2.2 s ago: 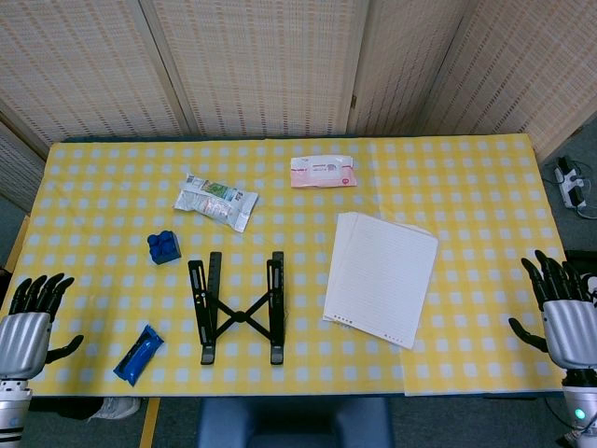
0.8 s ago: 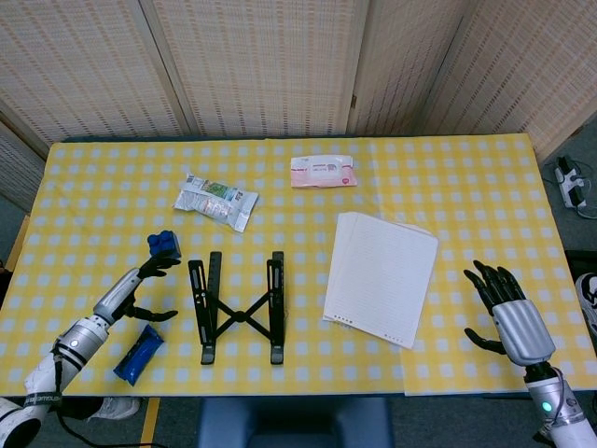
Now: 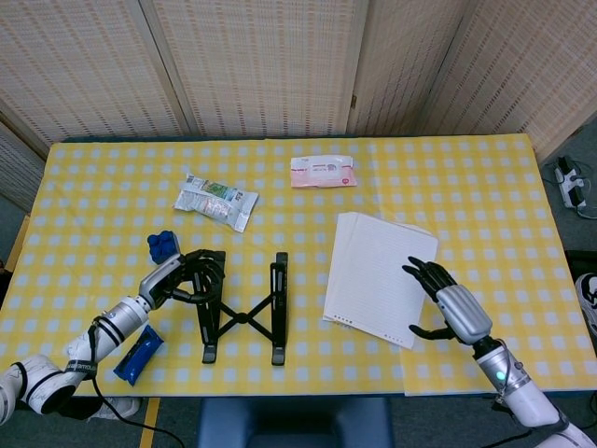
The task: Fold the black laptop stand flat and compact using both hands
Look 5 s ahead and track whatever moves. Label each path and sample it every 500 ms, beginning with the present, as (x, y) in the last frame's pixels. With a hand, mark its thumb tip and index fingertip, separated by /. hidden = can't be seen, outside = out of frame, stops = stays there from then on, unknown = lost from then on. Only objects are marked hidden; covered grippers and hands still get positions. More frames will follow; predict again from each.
black laptop stand: (243, 309) (240, 314) (240, 319) (240, 323) stops
left robot hand: (214, 296)/(224, 274) (211, 314)/(220, 285) (209, 353)/(221, 320) (210, 378)/(224, 344) (213, 383)/(228, 347) (214, 378)/(229, 342) stops
right robot hand: (409, 327)/(402, 267) (361, 325)/(352, 259) (335, 334)/(320, 277) (314, 345)/(292, 299) (293, 353)/(265, 322) (286, 359)/(259, 334) (289, 364)/(263, 344) (294, 368)/(267, 347) (299, 379)/(272, 345) (297, 378)/(269, 349) (297, 378)/(267, 352)

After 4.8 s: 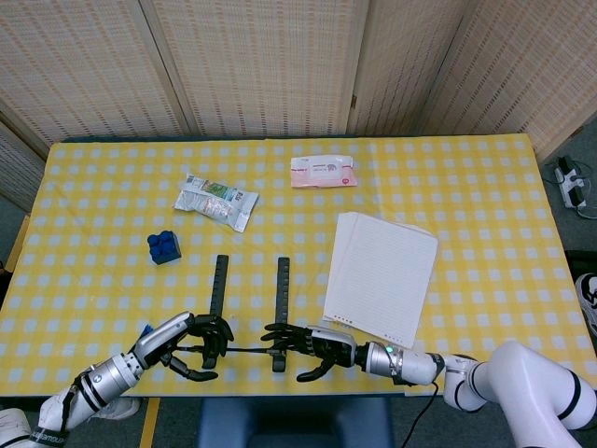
left robot hand: (217, 375)/(232, 340) (218, 376)/(233, 341) (217, 375)/(232, 340) (215, 373)/(231, 337) (209, 367)/(228, 325) (196, 361)/(214, 304) (170, 355)/(185, 298) (153, 360)/(167, 304) (163, 368)/(176, 325) (187, 366)/(194, 338) (201, 360)/(207, 340)
right robot hand: (297, 379)/(267, 351) (297, 377)/(267, 353) (296, 375)/(266, 352) (292, 377)/(264, 353) (297, 376)/(268, 350) (311, 367)/(280, 332) (330, 350)/(298, 309) (337, 343)/(310, 298) (346, 329)/(330, 280) (353, 321)/(340, 272) (360, 313)/(349, 265)

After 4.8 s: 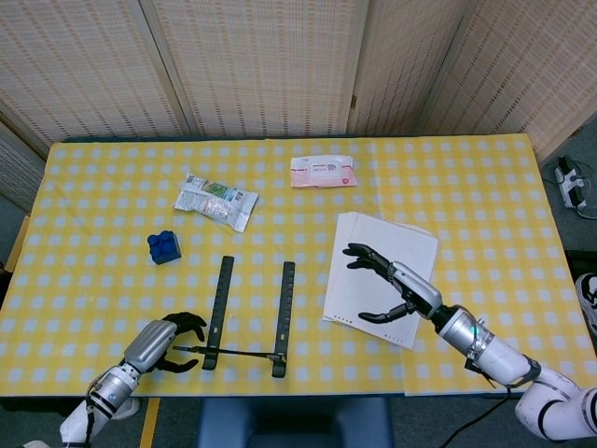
left robot hand: (198, 361)/(203, 340) (205, 357)/(214, 340) (208, 355)/(214, 341) (207, 354)/(213, 340) (206, 354)/(212, 340) (208, 357)/(219, 328) (198, 358)/(211, 320) (179, 346)/(190, 309) (167, 342)/(179, 302) (161, 322)/(172, 284) (174, 298)/(190, 262)
right robot hand: (358, 315)/(347, 266) (363, 311)/(351, 263) (364, 308)/(352, 262) (364, 308)/(353, 262) (364, 310)/(352, 265) (361, 326)/(352, 273) (333, 358)/(310, 301) (288, 373)/(261, 315) (277, 354)/(252, 289) (306, 302)/(306, 240) (325, 321)/(307, 265)

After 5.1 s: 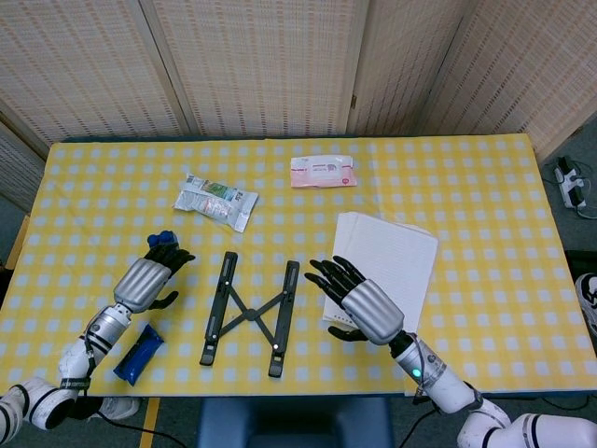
black laptop stand: (251, 314) (251, 314) (251, 314) (251, 314) (252, 314) (259, 317) (260, 317) (260, 320) (261, 323) stops
left robot hand: (177, 293)/(195, 258) (199, 292)/(221, 247) (210, 291)/(229, 245) (214, 289)/(230, 247) (218, 293)/(232, 252) (225, 297)/(238, 255) (229, 299)/(242, 259) (234, 302)/(249, 263) (239, 311)/(252, 265) (219, 304)/(229, 252) (190, 293)/(195, 238)
right robot hand: (328, 329)/(304, 274) (324, 337)/(290, 294) (315, 329)/(289, 286) (304, 326)/(284, 280) (298, 324)/(276, 281) (297, 326)/(274, 284) (293, 328)/(268, 288) (287, 329)/(261, 290) (282, 330)/(256, 293) (285, 338)/(250, 303) (284, 337)/(250, 319)

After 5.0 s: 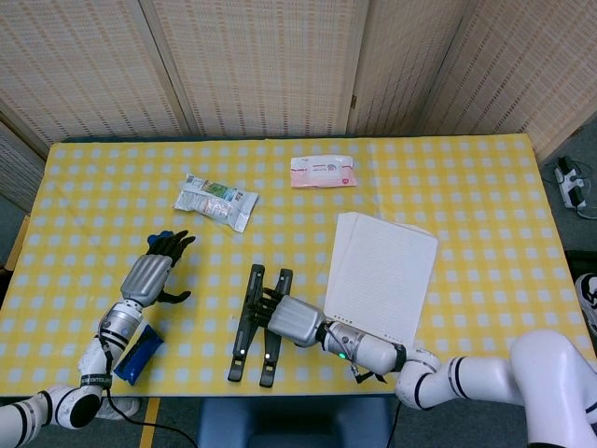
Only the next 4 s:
black laptop stand: (261, 325) (261, 325) (261, 325) (258, 323) (257, 321) (261, 317) stops
left robot hand: (190, 293)/(195, 238) (182, 290)/(184, 236) (178, 290)/(180, 236) (176, 291)/(178, 237) (174, 292)/(176, 237) (174, 293)/(176, 238) (174, 290)/(176, 236) (163, 285)/(163, 231) (128, 276)/(123, 221)
right robot hand: (284, 337)/(250, 319) (271, 339)/(234, 323) (268, 337)/(230, 325) (264, 335)/(227, 322) (260, 333)/(224, 319) (261, 330)/(230, 315) (264, 326)/(233, 308) (285, 316)/(248, 285) (347, 289)/(320, 240)

